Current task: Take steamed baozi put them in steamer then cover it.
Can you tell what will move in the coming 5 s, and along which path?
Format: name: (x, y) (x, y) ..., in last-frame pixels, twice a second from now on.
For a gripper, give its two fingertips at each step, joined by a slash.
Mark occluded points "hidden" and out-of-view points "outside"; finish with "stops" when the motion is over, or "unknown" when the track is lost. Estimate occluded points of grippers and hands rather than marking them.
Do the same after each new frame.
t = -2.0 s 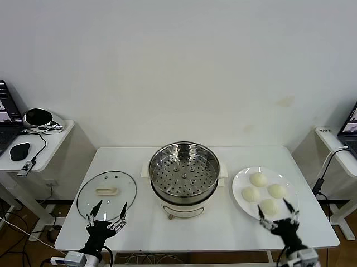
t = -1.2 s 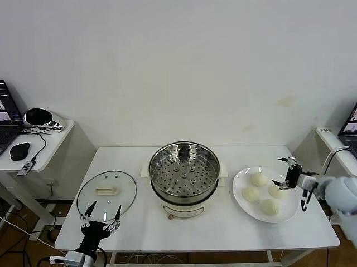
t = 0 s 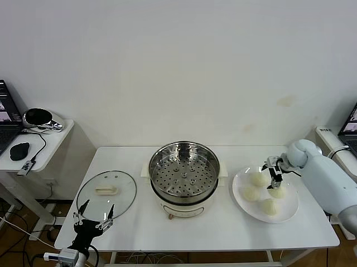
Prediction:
white baozi: (258, 179) (258, 179) (258, 179) (255, 171) (250, 151) (224, 140) (193, 147) (182, 156) (182, 159) stops
robot's left gripper: (88, 198)/(113, 203) (89, 199)/(113, 204) (89, 198)/(114, 203) (89, 198)/(114, 203) (90, 196)/(115, 201) (87, 195)/(112, 200) (82, 195)/(107, 199) (81, 194)/(107, 198) (83, 194)/(108, 198) (83, 191)/(108, 196) (84, 191)/(110, 196)
robot's right gripper: (261, 172)/(266, 189) (258, 172)/(262, 188) (259, 175)/(262, 186) (260, 170)/(263, 181) (252, 140)/(255, 152) (212, 132)/(218, 145) (184, 146)/(194, 155) (176, 154)/(188, 160) (175, 148)/(193, 157) (210, 138)/(222, 156) (256, 164)/(264, 185)

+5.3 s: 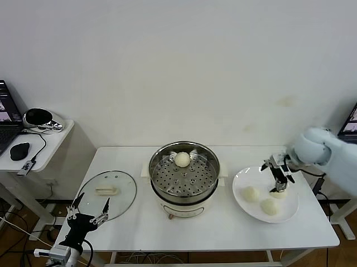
white baozi: (250, 194) (250, 194) (250, 194) (250, 194) (251, 191) (248, 171) (229, 161) (202, 165) (175, 169) (165, 171) (165, 171)
robot's right gripper: (264, 178)/(272, 198) (255, 185)/(262, 204) (249, 183)/(255, 201) (249, 187)/(253, 200) (251, 188)/(254, 198) (251, 163)/(254, 174) (209, 142)/(211, 154) (177, 156)/(178, 168) (167, 165)/(168, 177) (170, 156)/(170, 175) (214, 151)/(217, 172)

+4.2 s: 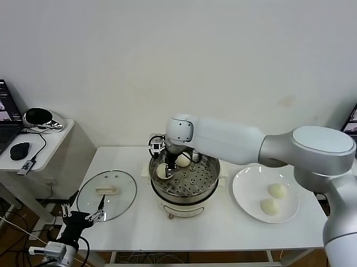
white baozi: (269, 207) (269, 207) (269, 207) (269, 207) (269, 207) (269, 207) (270, 206) (263, 173) (220, 156) (194, 160) (186, 176)
robot's right gripper: (167, 163)/(167, 178) (181, 149)/(183, 168) (238, 159)/(243, 180) (267, 188)/(274, 209) (277, 197)/(283, 218) (269, 200)/(275, 219) (269, 200)/(273, 213) (262, 166)/(265, 180) (212, 143)/(218, 156) (177, 164)/(189, 175) (175, 180)/(189, 187)

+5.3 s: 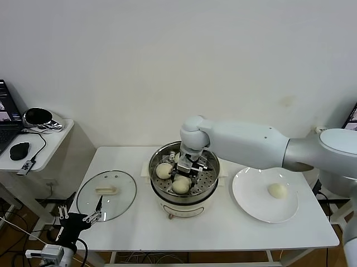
white baozi: (277, 191) (277, 191) (277, 191) (277, 191) (277, 191) (278, 188) (278, 184) (260, 179) (230, 172) (200, 165) (196, 168)
robot's right gripper: (173, 183)/(191, 190) (183, 160)/(201, 174) (243, 155)/(253, 176) (282, 174)/(289, 194) (283, 180)/(288, 199) (276, 184)/(280, 200) (277, 185)/(279, 196) (267, 157)/(269, 170) (217, 142)/(218, 156) (195, 156)/(195, 169) (198, 165)/(198, 178)

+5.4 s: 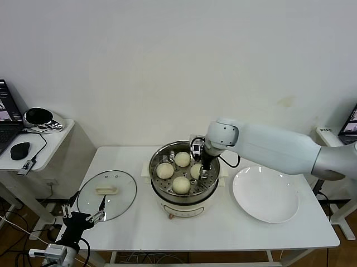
glass lid with cream handle: (107, 196) (107, 196) (107, 196) (107, 196) (107, 196) (107, 196) (107, 196) (107, 193) (104, 190) (94, 186) (109, 174)
robot's left gripper: (78, 190)/(104, 194) (78, 191)/(104, 195) (78, 193)/(104, 197) (72, 197)/(97, 203) (84, 192)/(95, 205) (98, 179)/(103, 191) (103, 173)/(106, 185) (105, 169)/(108, 179) (105, 173)/(106, 176) (95, 170)/(96, 171) (91, 154)/(92, 155)
robot's right gripper: (200, 162)/(200, 180) (203, 153)/(200, 173) (203, 140)/(191, 159) (253, 147)/(231, 156) (307, 174)/(280, 174) (324, 190)/(295, 188) (324, 198)/(295, 195) (320, 201)/(292, 198) (318, 201)/(291, 198) (314, 201)/(287, 199) (306, 201)/(280, 199)

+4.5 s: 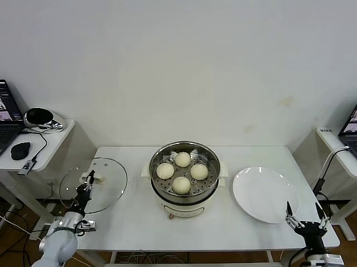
glass lid with cream handle: (93, 185) (110, 174) (133, 169) (159, 169) (185, 169) stops
robot's left gripper: (94, 169)/(95, 170) (92, 153)/(93, 154) (132, 148)/(133, 149) (165, 147)/(166, 148) (184, 147)/(185, 148) (184, 148)/(185, 149) (187, 148)/(187, 149) (187, 149)/(187, 150) (186, 148)/(187, 154) (167, 149)/(175, 165) (129, 186)/(152, 198)
robot's right gripper: (314, 201)/(287, 199) (306, 201)/(279, 199) (301, 197)/(274, 195) (298, 196)/(271, 195) (296, 198)/(269, 197) (295, 198)/(269, 198) (293, 199)/(267, 199) (292, 199)/(266, 199) (291, 199)/(265, 200) (289, 200)/(263, 201) (284, 204)/(259, 205)

